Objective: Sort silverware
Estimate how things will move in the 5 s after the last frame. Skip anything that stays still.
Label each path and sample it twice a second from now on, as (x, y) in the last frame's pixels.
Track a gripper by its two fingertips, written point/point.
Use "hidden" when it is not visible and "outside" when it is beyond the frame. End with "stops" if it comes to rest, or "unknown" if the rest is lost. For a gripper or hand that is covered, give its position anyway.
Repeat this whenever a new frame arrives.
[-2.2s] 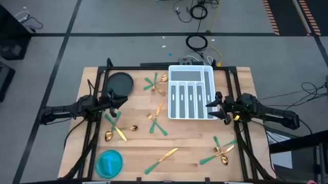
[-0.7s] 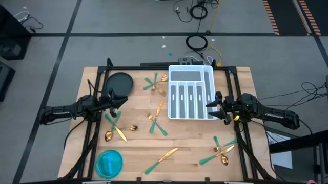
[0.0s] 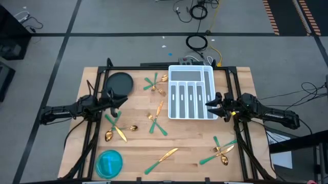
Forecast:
robot's left gripper: (128, 96)/(128, 98) (126, 92)/(127, 95) (104, 76)/(104, 78) (81, 69)/(79, 71) (96, 62)/(96, 64) (116, 74)/(117, 76) (113, 73)/(115, 75) stops
robot's right gripper: (207, 109)/(205, 104) (211, 92)/(210, 89) (229, 80)/(226, 77) (246, 69)/(245, 61) (189, 70)/(193, 62) (163, 82)/(168, 73) (153, 75)/(160, 69) (149, 81)/(156, 78) (148, 78)/(155, 75) (148, 84)/(155, 81) (148, 90)/(153, 84)

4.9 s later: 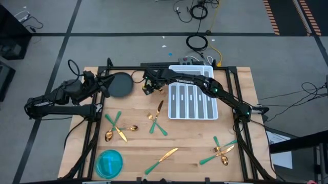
robot's right gripper: (149, 89)/(155, 85) (154, 97)/(154, 89) (151, 95)/(151, 88) (152, 93)/(152, 86) (154, 95)/(154, 91) (155, 93)/(155, 92) (150, 100)/(150, 93) (150, 96)/(150, 88) (150, 89)/(150, 89) (149, 90)/(149, 90) (148, 85)/(148, 85)

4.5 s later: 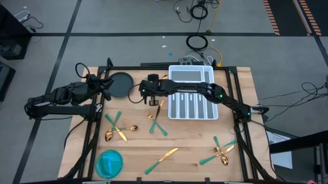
green-handled gold fork: hidden hidden (150, 60) (156, 56) (170, 52) (187, 50) (194, 60) (195, 80) (196, 89) (198, 93) (200, 95)
robot's right gripper: (149, 89)/(149, 89) (148, 85)/(148, 85) (149, 76)/(149, 76) (155, 62)/(155, 62) (170, 63)/(170, 63) (188, 58)/(188, 58) (199, 64)/(199, 64) (196, 84)/(196, 84) (196, 94)/(196, 94) (200, 96)/(200, 96) (200, 100)/(200, 100)

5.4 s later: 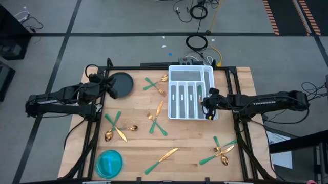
robot's right gripper: (200, 103)/(200, 103) (199, 106)/(199, 106) (199, 107)/(199, 104) (196, 102)/(197, 97) (211, 123)/(211, 119) (217, 144)/(217, 137) (216, 156)/(216, 147) (212, 156)/(213, 146) (213, 155)/(215, 146) (215, 153)/(215, 152) (216, 153)/(216, 153)

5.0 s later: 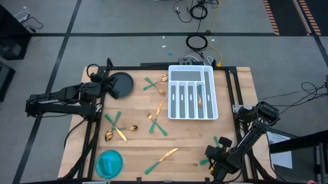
green-handled gold fork: (225, 146) (225, 147) (222, 143) hidden (204, 113) (208, 106) (213, 94) (218, 83) (218, 78) (207, 84) (200, 87)
robot's right gripper: (216, 153)/(216, 153) (215, 149)/(215, 149) (210, 138)/(210, 138) (202, 133)/(202, 133) (198, 126)/(198, 126) (194, 118)/(194, 118) (193, 111)/(193, 111) (207, 94)/(207, 94) (211, 86)/(211, 86) (202, 95)/(202, 95) (195, 96)/(195, 96)

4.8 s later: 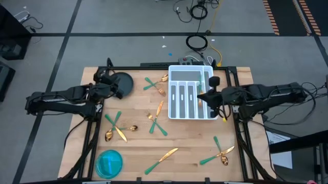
green-handled gold fork: (200, 86) (200, 88) (199, 90) (198, 92) (200, 95) stops
robot's left gripper: (118, 76)/(120, 78) (118, 77)/(121, 78) (118, 76)/(120, 78) (118, 76)/(120, 78) (118, 76)/(120, 78) (118, 76)/(120, 78) (118, 76)/(120, 78) (118, 76)/(120, 78) (118, 76)/(120, 78) (118, 76)/(120, 78) (122, 69)/(124, 70)
robot's right gripper: (197, 96)/(197, 96) (196, 95)/(196, 95) (194, 96)/(194, 96) (194, 99)/(194, 99) (196, 100)/(196, 100) (197, 100)/(197, 100) (197, 102)/(197, 102) (197, 102)/(197, 102) (197, 105)/(197, 102) (193, 101)/(193, 98) (203, 85)/(204, 81)

